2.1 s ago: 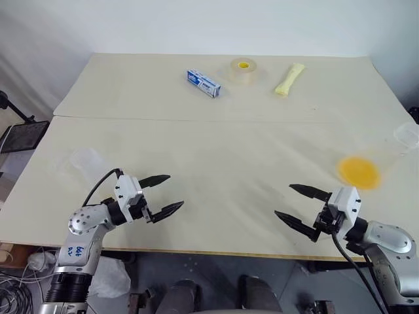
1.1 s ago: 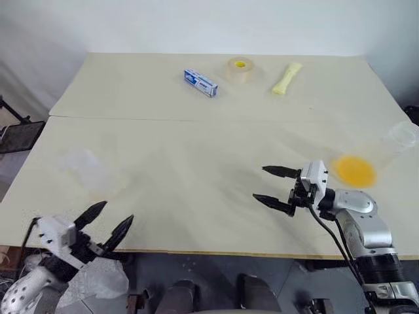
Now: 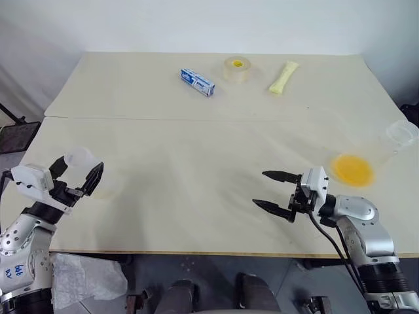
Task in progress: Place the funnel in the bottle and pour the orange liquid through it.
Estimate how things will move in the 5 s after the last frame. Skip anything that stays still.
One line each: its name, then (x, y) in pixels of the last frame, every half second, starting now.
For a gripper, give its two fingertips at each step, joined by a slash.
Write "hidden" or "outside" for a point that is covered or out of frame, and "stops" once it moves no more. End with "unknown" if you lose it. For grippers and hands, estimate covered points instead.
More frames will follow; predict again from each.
translucent conical flask: (94, 175) (96, 176) (156, 156) (222, 152) (227, 155) stops
small clear funnel: (60, 164) (59, 162) (67, 156) stops
left gripper: (69, 154)/(103, 162) (79, 154)/(103, 157) (153, 134)/(171, 145) (230, 131)/(241, 146) (230, 131)/(240, 150) (220, 132)/(229, 156) (155, 140)/(172, 160) (51, 177)/(81, 184) (20, 168)/(52, 167) (34, 159)/(64, 158) (48, 152)/(77, 151)
right gripper: (262, 173)/(252, 200) (264, 173)/(253, 200) (273, 172)/(261, 200) (279, 174)/(263, 201) (282, 175)/(265, 203) (283, 174)/(267, 202) (288, 177)/(272, 205) (278, 174)/(266, 203) (275, 173)/(263, 202) (279, 175)/(267, 203) (283, 176)/(271, 205)

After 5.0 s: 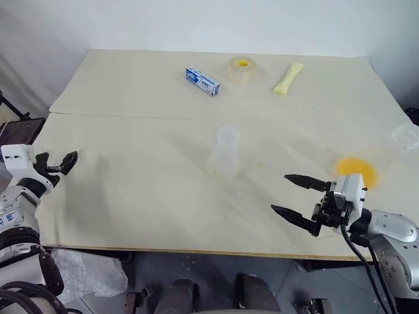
small clear funnel: (65, 156) (62, 156) (74, 145) (111, 130) (153, 126) (196, 122) (218, 121) (225, 125) (228, 127) stops
left gripper: (48, 152)/(77, 151) (68, 152)/(81, 153) (90, 142)/(93, 144) (125, 127)/(127, 130) (164, 124)/(166, 128) (202, 121)/(204, 126) (222, 123)/(223, 129) (230, 121)/(222, 139) (224, 98)/(216, 130) (195, 122)/(195, 151) (185, 146)/(187, 171)
right gripper: (283, 176)/(271, 205) (283, 174)/(272, 206) (279, 171)/(270, 207) (279, 165)/(269, 201) (283, 161)/(269, 196) (288, 158)/(268, 190) (288, 158)/(266, 188) (288, 158)/(265, 188) (297, 160)/(272, 189) (337, 164)/(304, 181) (394, 173)/(352, 175)

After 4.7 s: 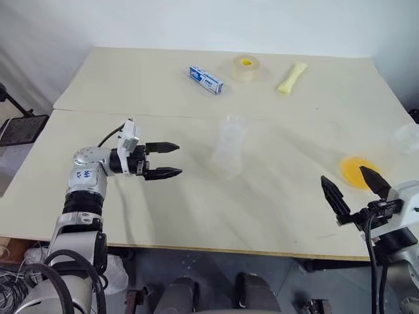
translucent conical flask: (228, 154) (222, 154) stops
small clear funnel: (232, 127) (226, 127) stops
tall clear plastic bottle: (381, 156) (374, 152) (374, 152) (374, 152) (374, 152) (351, 134) (321, 112) (295, 95) (272, 81) stops
left gripper: (180, 147)/(183, 171) (189, 146)/(190, 171) (189, 148)/(190, 174) (190, 150)/(190, 177) (191, 151)/(191, 179) (191, 147)/(192, 174) (191, 139)/(193, 166) (188, 130)/(191, 156) (186, 125)/(190, 151) (183, 129)/(186, 155) (183, 130)/(186, 156)
right gripper: (360, 166)/(322, 176) (416, 177)/(371, 174) (417, 163)/(372, 160) (417, 148)/(372, 145) (412, 135)/(374, 132) (383, 109)/(351, 111) (336, 92)/(312, 93) (286, 98)/(275, 83) (243, 104)/(243, 76) (238, 113)/(236, 82) (239, 119)/(235, 87)

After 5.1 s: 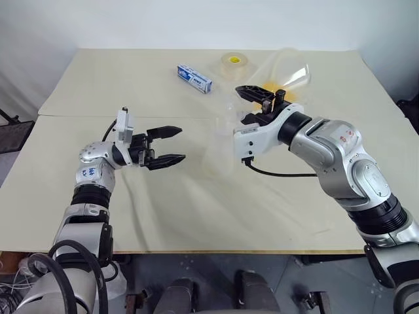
tall clear plastic bottle: (270, 84) (273, 80) (270, 76) (266, 76) (265, 75) (264, 70) (263, 67) (263, 68) (265, 71) (268, 74) (280, 86)
right gripper: (240, 120)/(235, 88) (243, 118)/(238, 87) (240, 116)/(233, 85) (238, 118)/(230, 89) (238, 119)/(228, 91) (240, 116)/(228, 89) (239, 115)/(227, 89) (239, 115)/(227, 88) (238, 113)/(230, 83) (237, 112)/(233, 79) (261, 104)/(256, 77)

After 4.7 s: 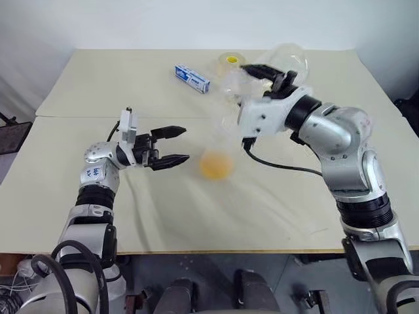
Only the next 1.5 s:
tall clear plastic bottle: (270, 72) (287, 96) (304, 119) (317, 138)
left gripper: (187, 130)/(190, 156) (183, 131)/(188, 155) (180, 132)/(187, 154) (176, 132)/(185, 152)
right gripper: (237, 102)/(240, 67) (277, 105)/(267, 83) (318, 108)/(294, 99) (355, 98)/(323, 105)

